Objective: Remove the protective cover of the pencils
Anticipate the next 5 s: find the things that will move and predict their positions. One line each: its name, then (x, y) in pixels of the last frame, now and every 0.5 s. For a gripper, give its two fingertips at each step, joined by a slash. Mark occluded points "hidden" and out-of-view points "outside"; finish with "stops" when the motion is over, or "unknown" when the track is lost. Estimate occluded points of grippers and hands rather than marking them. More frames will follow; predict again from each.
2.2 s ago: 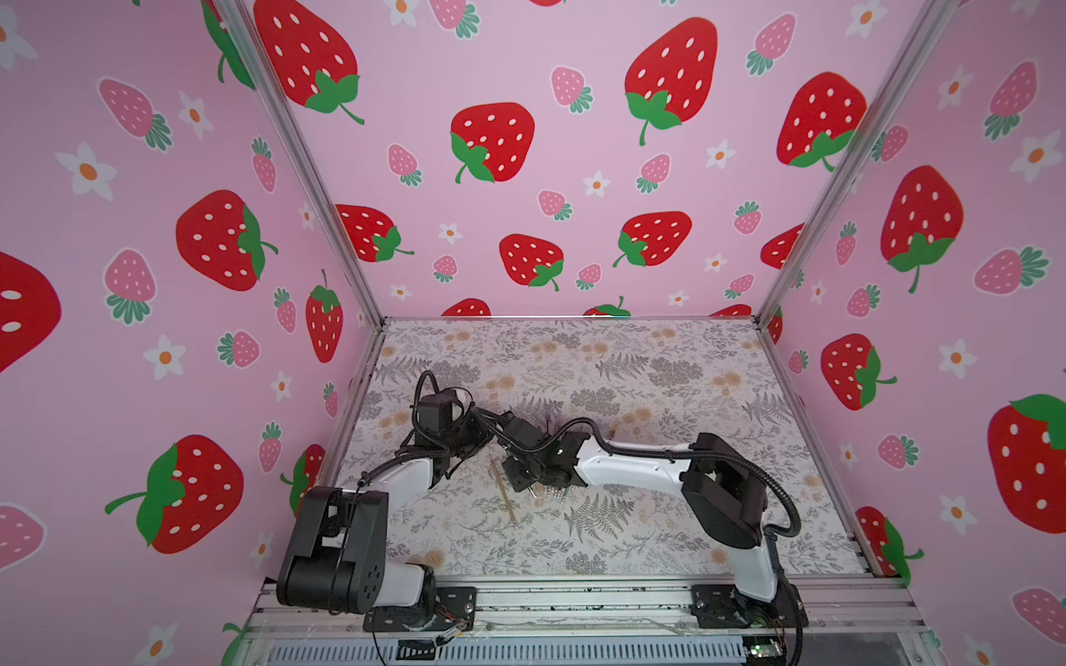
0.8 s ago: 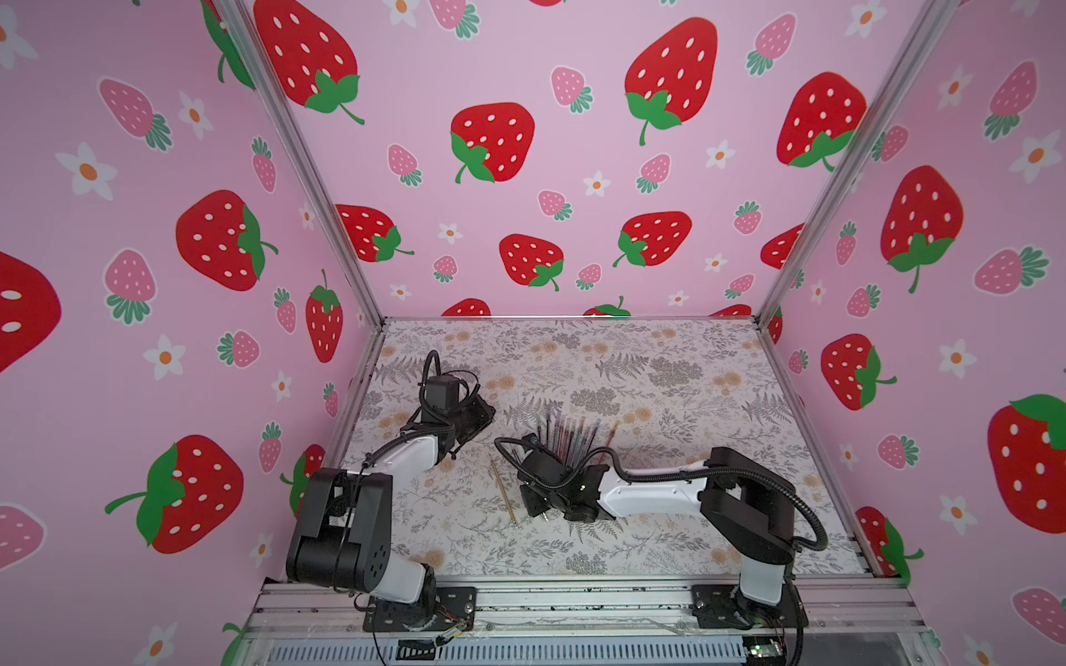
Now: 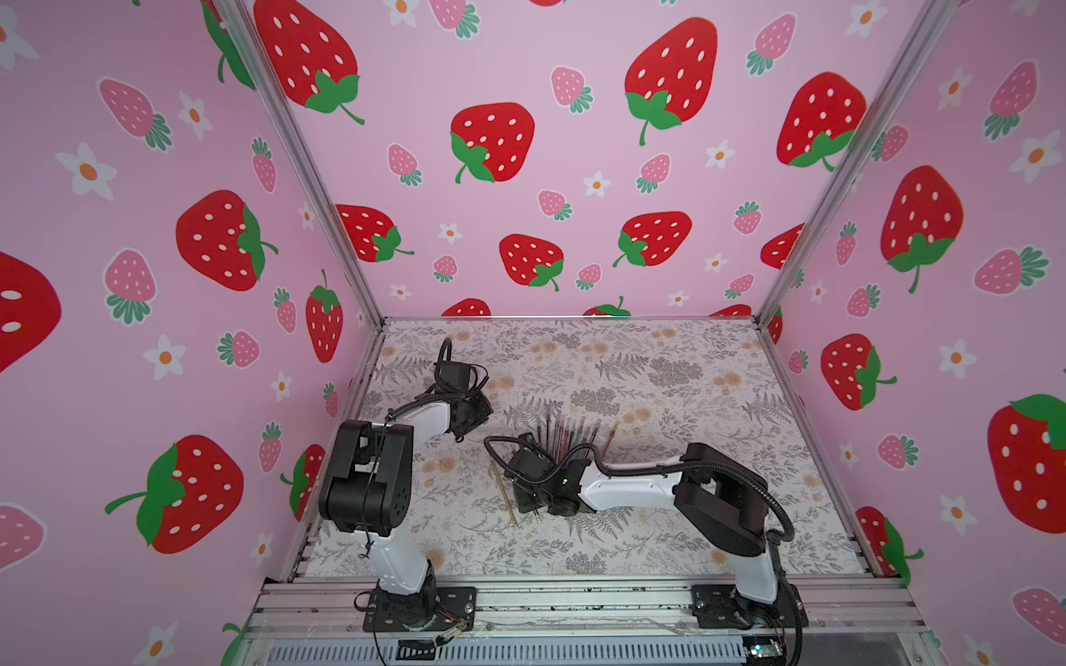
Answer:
robot's left gripper: (483, 412)/(486, 410) (480, 415)/(483, 413) (480, 415)/(483, 413) (478, 417)/(483, 413) (470, 410)/(482, 403) (451, 420)/(463, 412) (424, 440)/(437, 429) (419, 444)/(432, 433) stops
robot's right gripper: (523, 490)/(526, 489) (519, 490)/(526, 488) (517, 488)/(531, 483) (528, 462)/(569, 449) (558, 450)/(600, 441) (547, 453)/(561, 449) (535, 453)/(546, 450) (535, 455)/(543, 453) (538, 457)/(547, 454) (541, 461)/(544, 460) (539, 469)/(542, 469)

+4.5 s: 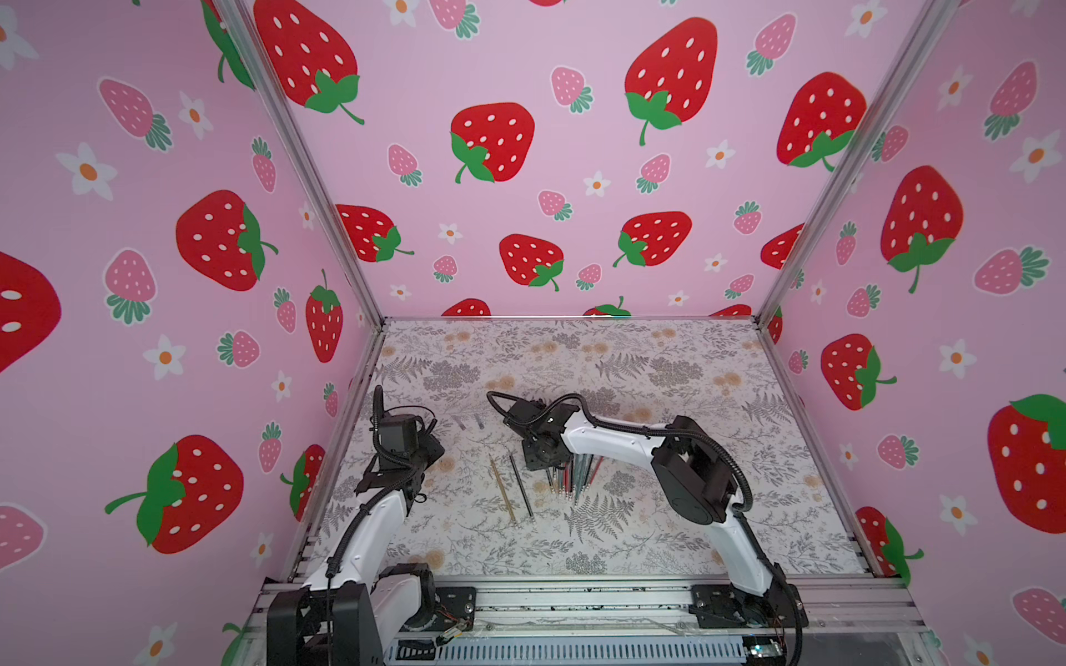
black pencil: (543, 455) (539, 458) (538, 462) (539, 463) (534, 465) (530, 468) stops
robot's left gripper: (418, 448)/(431, 436) (419, 447)/(432, 436) (442, 436)/(454, 425) (477, 430)/(489, 421) (497, 439)/(511, 430) (508, 435)/(519, 429) stops
robot's right gripper: (540, 461)/(544, 460) (539, 470)/(542, 469) (542, 475)/(544, 474) (539, 472)/(541, 472) (532, 472)/(534, 471) (527, 475)/(529, 474) (527, 476)/(528, 475) (519, 480)/(534, 472) (518, 477)/(523, 475) stops

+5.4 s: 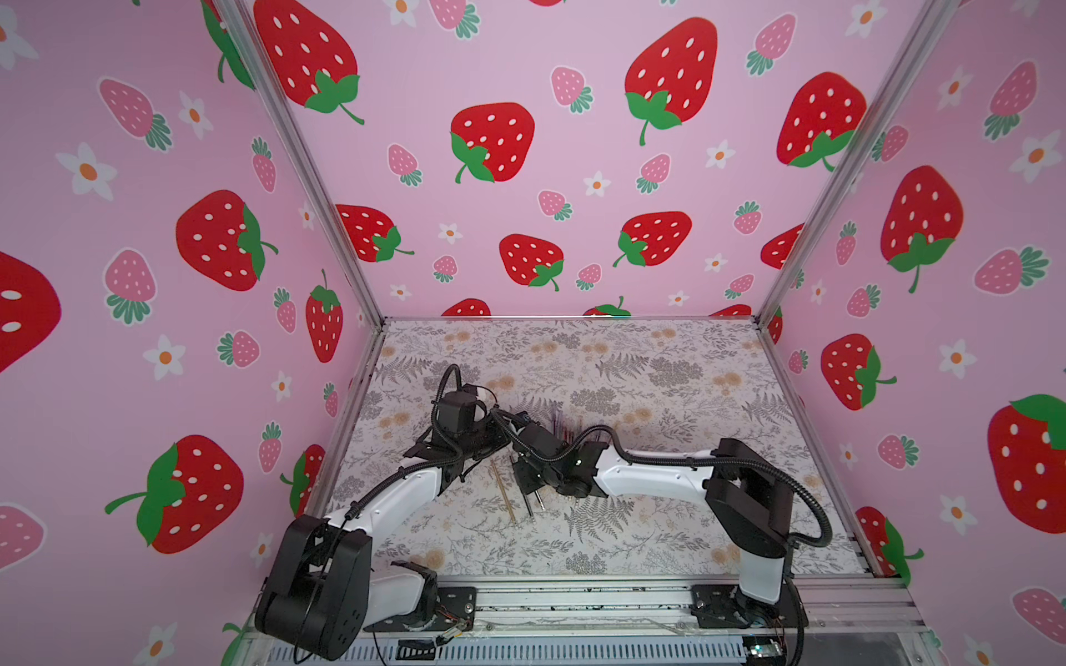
black pencil: (526, 471) (528, 478) (537, 491) (539, 488) (531, 485) stops
robot's left gripper: (513, 425)/(515, 423) (500, 415)/(502, 413) (492, 401)/(494, 400) (498, 405)/(500, 403) (501, 411)/(504, 410) (500, 416)/(502, 415) (498, 416)/(501, 414) (496, 416)/(502, 413) (493, 408)/(500, 403) (485, 411)/(493, 406) (478, 410)/(486, 405)
robot's right gripper: (516, 471)/(519, 469) (517, 476)/(519, 475) (527, 488)/(530, 487) (533, 485)/(536, 484) (526, 482)/(529, 481) (524, 482)/(528, 481) (520, 482)/(530, 479) (532, 472)/(545, 467) (553, 470)/(565, 466) (550, 462)/(559, 460) (548, 454)/(556, 453)

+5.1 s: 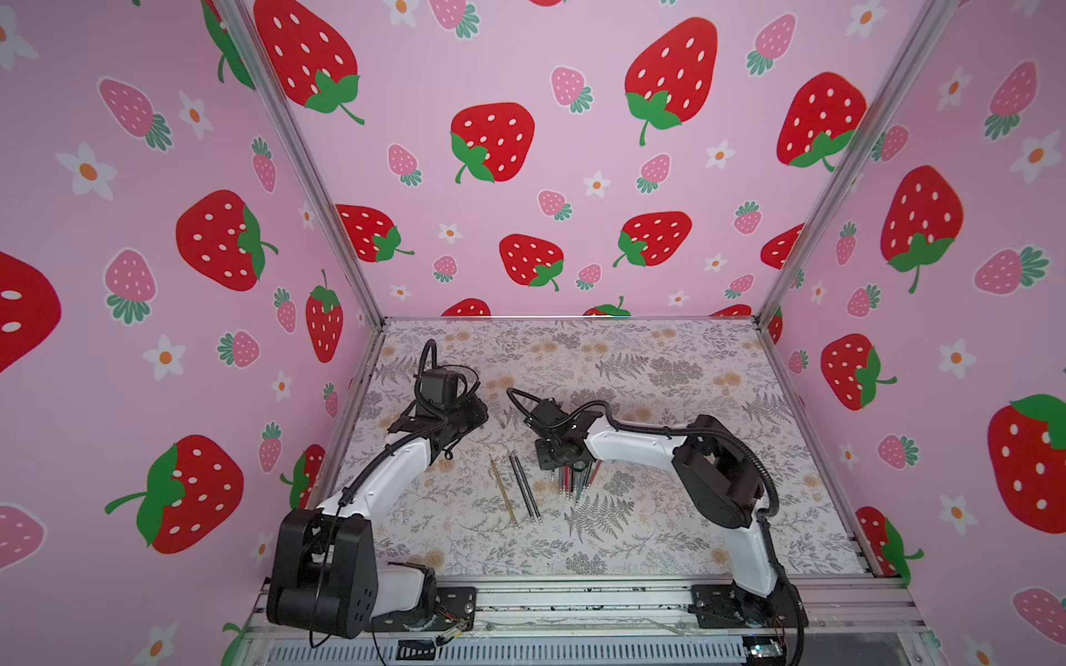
tan pencil: (555, 453) (552, 454) hidden hidden hidden hidden hidden (551, 471) stops
robot's left gripper: (477, 410)/(486, 405) (476, 412)/(484, 406) (474, 413)/(482, 407) (470, 413)/(478, 408) (467, 414)/(475, 409) (466, 415)/(471, 411) (473, 421)/(483, 414) (497, 426)/(509, 420) (512, 432)/(526, 425) (518, 436)/(534, 429) (520, 432)/(535, 426)
robot's right gripper: (548, 455)/(555, 454) (548, 457)/(550, 456) (541, 480)/(542, 479) (541, 483)/(547, 481) (539, 480)/(543, 478) (540, 479)/(542, 478) (554, 482)/(556, 482) (556, 480)/(558, 479) (555, 479)/(557, 478) (551, 478)/(553, 477) (546, 478)/(547, 478)

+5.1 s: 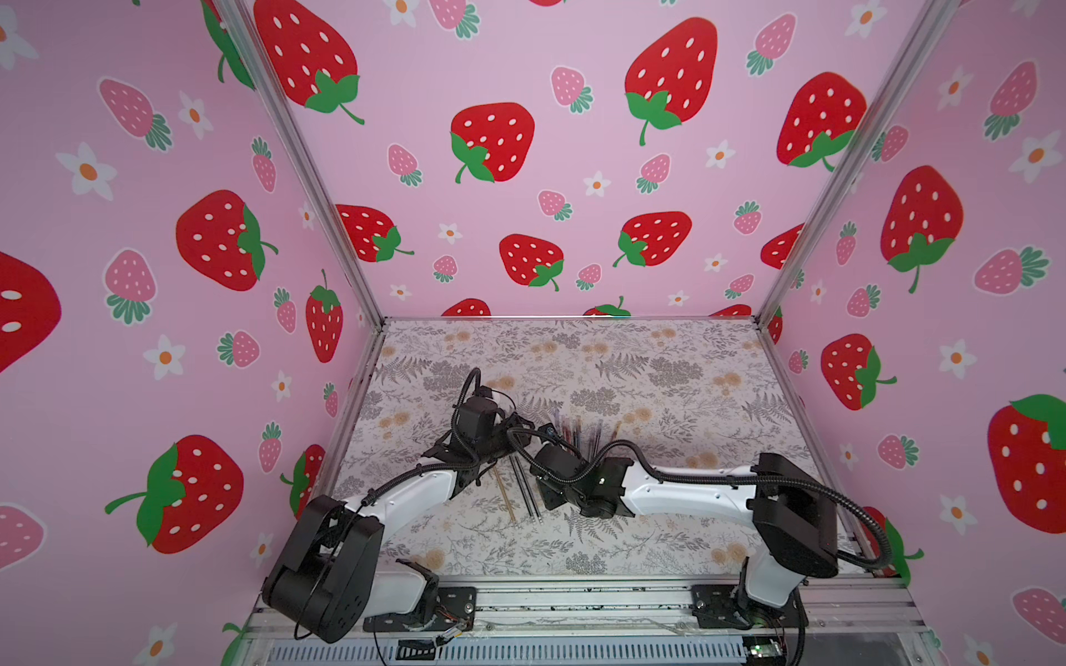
tan pencil: (548, 476) (541, 472) (535, 467) (528, 463) (528, 463) (528, 463) (528, 463) (532, 465) stops
robot's left gripper: (518, 431)/(533, 424) (489, 415)/(505, 406) (442, 415)/(458, 403) (437, 421)/(453, 409) (438, 421)/(454, 410) (440, 422)/(456, 411) (441, 423)/(457, 412) (443, 425)/(459, 415) (450, 426)/(465, 415) (470, 427)/(484, 418) (484, 433)/(498, 425)
robot's right gripper: (546, 478)/(549, 477) (541, 462)/(558, 454) (543, 446)/(566, 435) (538, 457)/(552, 447) (529, 469)/(542, 459) (530, 477)/(539, 469) (532, 475)/(536, 472) (533, 474)/(535, 472) (539, 475)/(540, 473) stops

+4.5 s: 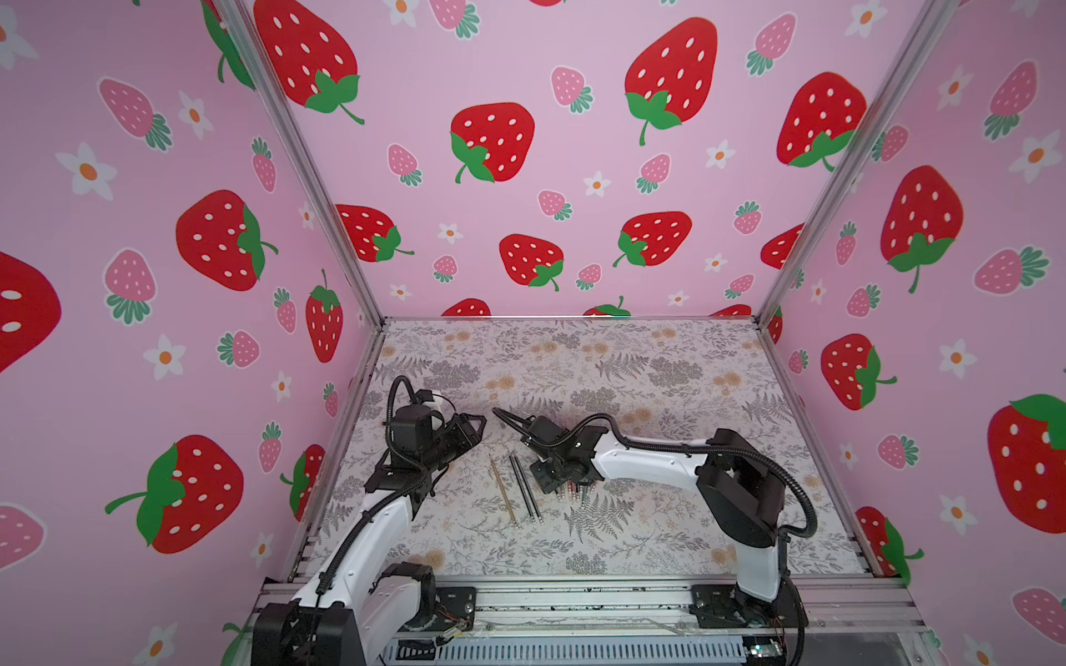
robot's left gripper: (470, 427)/(484, 418) (484, 433)/(498, 425) (477, 429)/(492, 421) (471, 427)/(486, 418) (475, 430)/(490, 421) (496, 436)/(512, 427) (514, 436)/(529, 427) (519, 432)/(532, 425) (523, 430)/(528, 427) stops

